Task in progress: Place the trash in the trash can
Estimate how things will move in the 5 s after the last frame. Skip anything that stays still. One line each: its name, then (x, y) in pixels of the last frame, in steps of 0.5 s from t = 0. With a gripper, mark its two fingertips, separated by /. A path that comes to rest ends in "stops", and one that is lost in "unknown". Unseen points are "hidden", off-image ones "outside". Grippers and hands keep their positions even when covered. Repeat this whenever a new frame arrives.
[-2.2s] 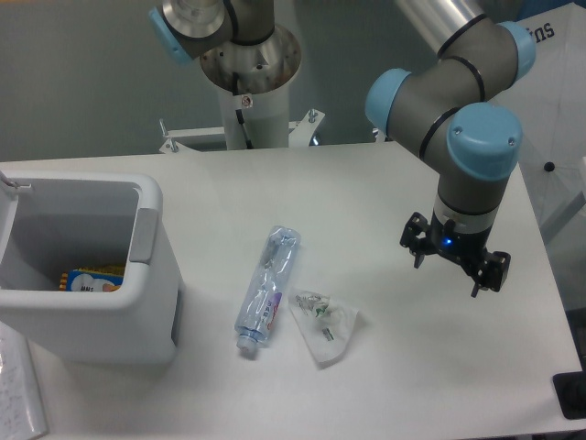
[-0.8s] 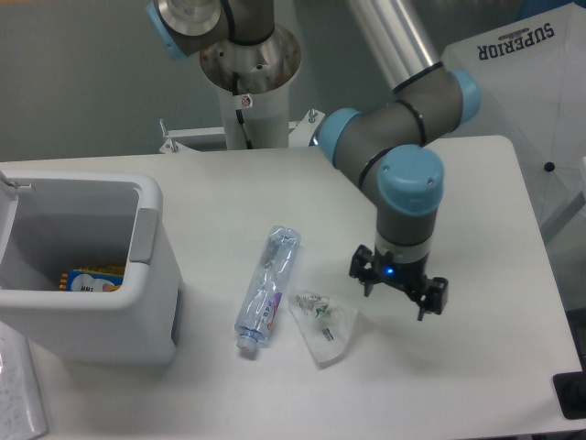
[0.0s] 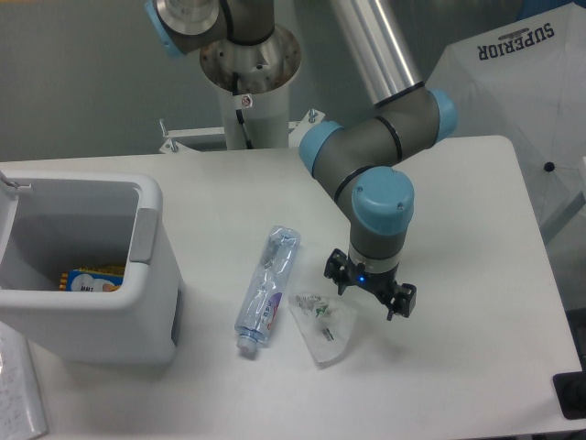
white plastic wrapper: (323, 325) (323, 325) (321, 319) (327, 321) (330, 324) (270, 294) (134, 234) hidden hidden hidden hidden
gripper: (390, 315)/(344, 292) (373, 317)/(330, 293) (332, 308)/(332, 308) (346, 307)/(346, 307) (344, 311)/(344, 311) (294, 293)/(294, 293) (158, 233)/(158, 233) (124, 225)/(68, 184) (188, 252)/(125, 214) (306, 327)/(243, 299) (338, 352)/(280, 333)

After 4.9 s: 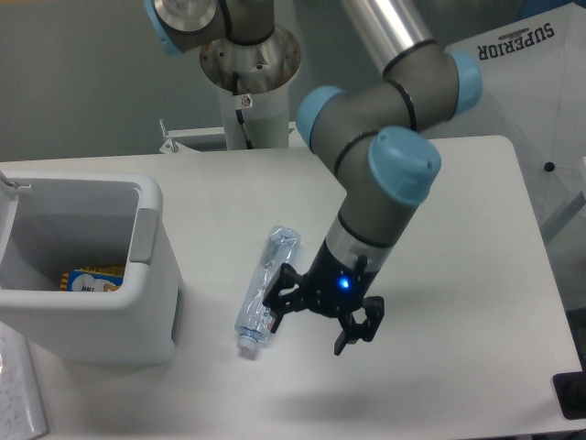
clear plastic bottle: (267, 290) (267, 290) (267, 290) hidden hidden hidden (267, 290) (268, 290) (271, 293) (268, 307) (262, 308)
gripper: (335, 350)/(276, 330) (329, 339)/(276, 322) (292, 349)/(243, 330) (281, 355)/(234, 335) (277, 358)/(231, 337) (269, 358)/(223, 337) (257, 350)/(226, 336) (243, 343)/(239, 341) (247, 341)/(247, 341) (258, 339)/(258, 339) (258, 336)/(258, 336)

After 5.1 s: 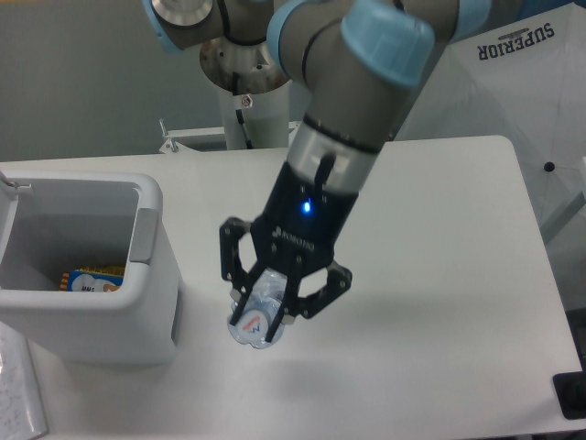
clear plastic bottle: (261, 309) (195, 263) (114, 215) (38, 172) (38, 176) (44, 183) (51, 195) hidden hidden hidden hidden
gripper: (249, 330)/(249, 330) (189, 270)/(189, 270) (35, 131)/(35, 131) outside outside outside (0, 162)/outside (39, 203)/(0, 145) (108, 224)/(58, 168) (362, 282)/(290, 250) (486, 322)/(416, 309)

